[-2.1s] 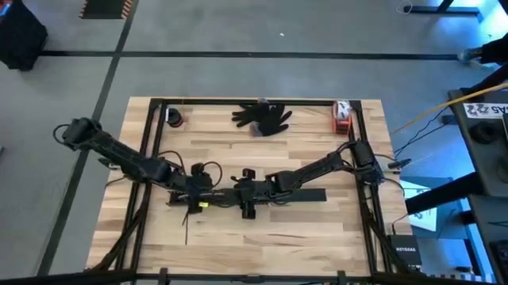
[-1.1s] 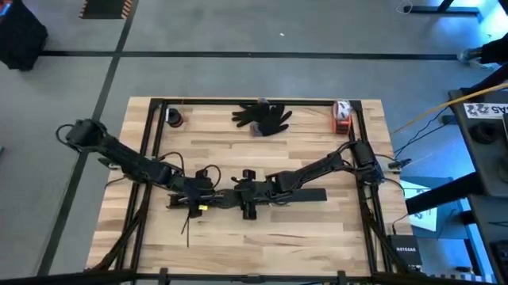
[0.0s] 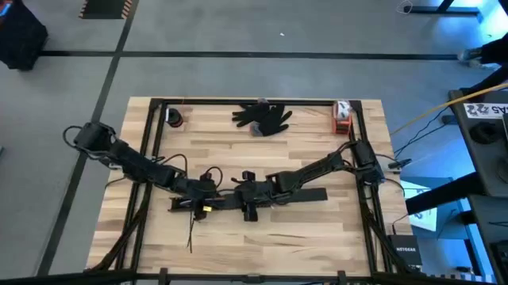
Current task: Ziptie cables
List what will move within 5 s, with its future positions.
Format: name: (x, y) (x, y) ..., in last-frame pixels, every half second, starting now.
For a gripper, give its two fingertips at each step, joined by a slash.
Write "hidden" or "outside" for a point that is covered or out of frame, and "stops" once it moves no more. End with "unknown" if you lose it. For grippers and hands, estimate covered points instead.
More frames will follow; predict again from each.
black zip tie: (192, 225) (194, 222) (196, 224) (196, 225) (195, 223) (191, 213) stops

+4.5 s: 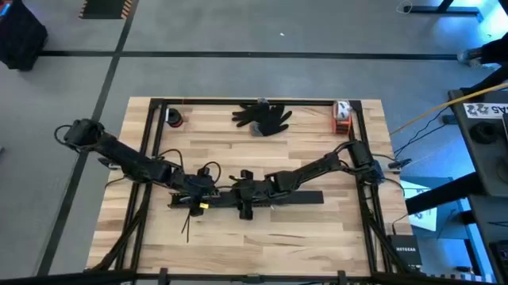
black zip tie: (189, 219) (189, 219) (189, 219) (189, 219) (188, 219) (188, 219) (188, 219) (187, 219) (184, 222) (182, 220) (176, 219)
black zip tie: (189, 215) (189, 215) (189, 215) (189, 215) (190, 216) (191, 217) (187, 218) (183, 218) (179, 219) (177, 221) (173, 216)

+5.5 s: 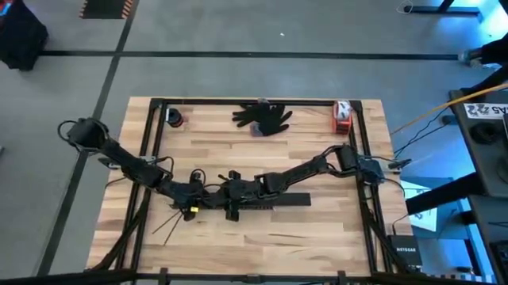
black zip tie: (178, 221) (182, 224) (170, 207) stops
black zip tie: (174, 215) (179, 217) (174, 206) stops

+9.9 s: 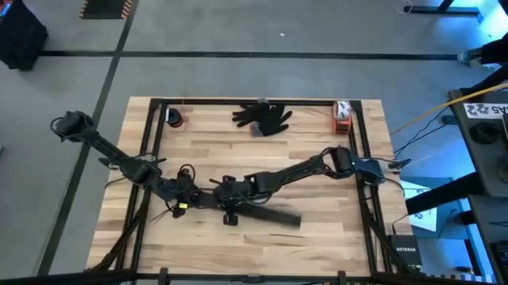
long black cable tray: (237, 207) (239, 211) (245, 210) (252, 209) (259, 206) (267, 201) (262, 199) (258, 199) stops
black zip tie: (169, 210) (171, 212) (181, 210) (191, 208) (199, 205) (209, 208) (206, 201) (202, 199) (201, 203) (200, 207) (201, 210)
black zip tie: (170, 210) (171, 208) (178, 201) (186, 194) (197, 189) (205, 193) (201, 190) (196, 188) (191, 190) stops
left gripper: (188, 200)/(187, 197) (189, 200)/(188, 196) (186, 200)/(185, 191) (183, 200)/(182, 186) (197, 198)/(194, 183) (205, 203)/(203, 189) (208, 201)/(206, 188) (209, 197)/(207, 185) (209, 194)/(208, 184) stops
right gripper: (202, 202)/(202, 198) (201, 200)/(201, 196) (207, 199)/(207, 195) (214, 197)/(213, 193) (220, 194)/(220, 190) (226, 191)/(226, 187) (221, 190)/(222, 186) (218, 189)/(219, 185) stops

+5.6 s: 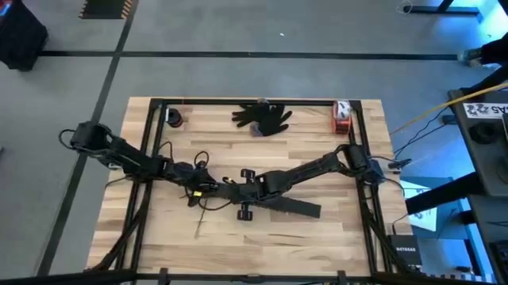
black zip tie: (202, 215) (204, 216) (205, 218) (205, 219) (204, 220) (204, 220) (184, 212) (184, 208) (187, 211) (191, 212) (194, 214)
black zip tie: (191, 195) (191, 197) (190, 198) (190, 199) (188, 201) (186, 203) (179, 198) (182, 195) (184, 197) (187, 201) (190, 206)
right gripper: (217, 192)/(217, 186) (210, 195)/(212, 183) (211, 190)/(214, 176) (216, 198)/(219, 184) (215, 198)/(218, 186) (213, 196)/(215, 186) (212, 193)/(214, 188) (217, 195)/(218, 188) (225, 197)/(226, 188) (227, 195)/(228, 186) (229, 193)/(230, 183)

